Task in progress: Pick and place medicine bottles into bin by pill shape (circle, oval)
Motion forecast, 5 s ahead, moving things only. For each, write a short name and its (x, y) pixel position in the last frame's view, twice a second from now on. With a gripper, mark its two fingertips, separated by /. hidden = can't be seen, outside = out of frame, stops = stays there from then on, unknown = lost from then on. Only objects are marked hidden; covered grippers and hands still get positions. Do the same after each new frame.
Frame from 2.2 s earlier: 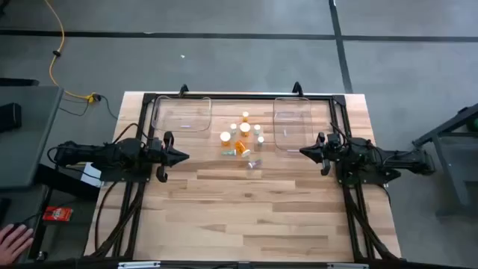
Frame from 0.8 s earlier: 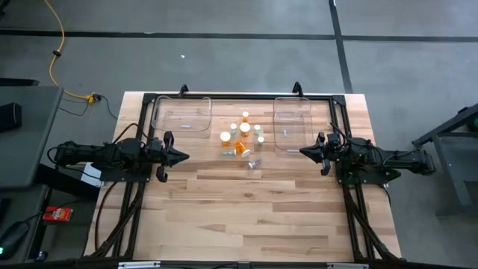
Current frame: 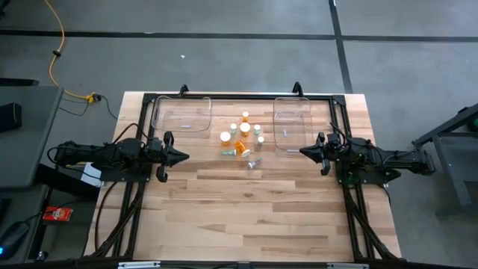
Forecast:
robot's left gripper: (189, 157)/(189, 158) (189, 157)/(189, 157) (189, 157)/(189, 157) (189, 157)/(189, 157) (189, 157)/(189, 157) (185, 142)/(185, 143) (183, 131)/(183, 131) (187, 128)/(187, 128) stops
robot's right gripper: (299, 151)/(299, 151) (299, 151)/(299, 151) (299, 151)/(299, 151) (300, 145)/(300, 145) (319, 120)/(319, 120) (291, 124)/(291, 124) (279, 124)/(279, 124) (254, 145)/(255, 138) (251, 170)/(249, 158) (254, 174)/(250, 163) (252, 173)/(247, 162)

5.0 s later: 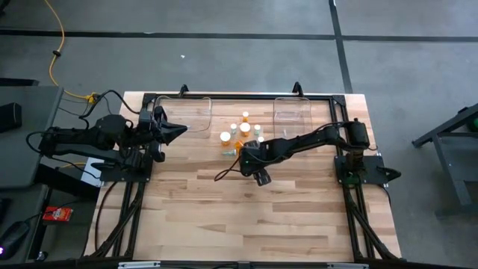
small clear bottle with white cap: hidden hidden hidden hidden hidden (262, 138) (266, 134) (272, 123) hidden hidden hidden
robot's left gripper: (188, 128)/(188, 128) (190, 129)/(190, 129) (191, 129)/(191, 130) (191, 129)/(191, 129) (191, 128)/(191, 128) (192, 129)/(192, 130) (208, 138)/(208, 138) stops
robot's right gripper: (252, 173)/(248, 162) (252, 172)/(249, 164) (252, 172)/(249, 164) (254, 172)/(251, 165) (252, 171)/(250, 166) (253, 151)/(253, 146) (265, 128)/(266, 123) (265, 130)/(266, 126) (289, 109)/(294, 108) (292, 119)/(297, 119) (296, 117)/(300, 117)

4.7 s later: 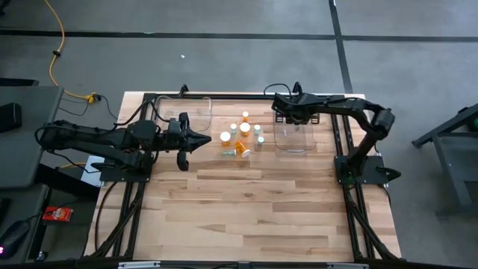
robot's left gripper: (212, 139)/(212, 139) (212, 139)/(212, 139) (212, 139)/(212, 139) (212, 139)/(212, 139) (211, 137)/(211, 137) (211, 135)/(211, 135) (211, 134)/(211, 136) (213, 130)/(215, 138) (222, 120)/(228, 133) (226, 130)/(232, 141) (224, 134)/(229, 145)
robot's right gripper: (294, 120)/(298, 120) (295, 115)/(299, 115) (295, 113)/(302, 114) (292, 106)/(301, 105) (271, 125)/(276, 120) (271, 133)/(274, 124) (270, 135)/(273, 126) stops

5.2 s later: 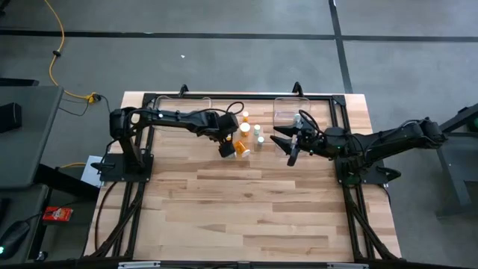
large orange bottle with white cap: (226, 138) (226, 138) hidden hidden hidden hidden hidden hidden (232, 137) (235, 140) (235, 131)
robot's left gripper: (224, 133)/(229, 144) (225, 133)/(228, 146) (230, 139)/(222, 149) (233, 141)/(223, 149) (232, 140)/(223, 147) (232, 141)/(225, 146) (232, 140)/(226, 145) (234, 133)/(230, 140) (231, 131)/(231, 140) (235, 136)/(235, 144) (235, 130)/(236, 135)
robot's right gripper: (270, 136)/(273, 128) (270, 136)/(273, 128) (270, 137)/(273, 129) (270, 137)/(273, 129) (270, 136)/(273, 128) (270, 136)/(273, 128) (270, 135)/(273, 128) (270, 135)/(273, 128) (270, 135)/(273, 127) (257, 145)/(261, 136) (251, 147)/(255, 132)

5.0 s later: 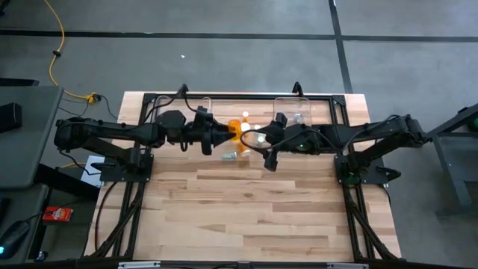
large orange bottle with white cap: (235, 131) (235, 131) (232, 117) (229, 104) (232, 104) (235, 104) (236, 104) (237, 105) (256, 94) hidden hidden
robot's left gripper: (235, 130)/(236, 135) (235, 130)/(236, 132) (227, 102)/(226, 100) (231, 106)/(228, 102) (235, 103)/(233, 100) (237, 107)/(235, 104) (238, 108)/(236, 105) (237, 107)/(236, 106) (232, 99)/(230, 103) (207, 101)/(212, 115) (211, 113)/(215, 127)
robot's right gripper: (251, 147)/(255, 132) (249, 145)/(252, 129) (243, 124)/(252, 110) (235, 119)/(246, 106) (233, 118)/(244, 105) (232, 117)/(243, 103) (234, 114)/(243, 104) (234, 114)/(242, 104) (250, 104)/(259, 95) (282, 111)/(289, 106) (289, 133)/(297, 129)

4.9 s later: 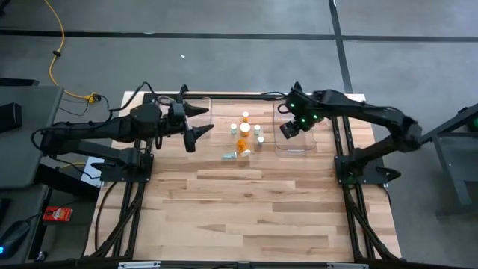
robot's left gripper: (209, 111)/(214, 125) (212, 114)/(216, 129) (212, 115)/(216, 128) (212, 114)/(216, 128) (212, 114)/(216, 128) (212, 114)/(216, 128) (212, 115)/(216, 128) (212, 114)/(216, 128) (216, 114)/(221, 128) (231, 118)/(232, 131) (234, 123)/(232, 134)
robot's right gripper: (289, 133)/(296, 130) (286, 122)/(293, 118) (284, 121)/(291, 118) (280, 118)/(288, 116) (279, 118)/(289, 115) (281, 118)/(290, 114) (269, 113)/(276, 107) (270, 137)/(271, 124) stops

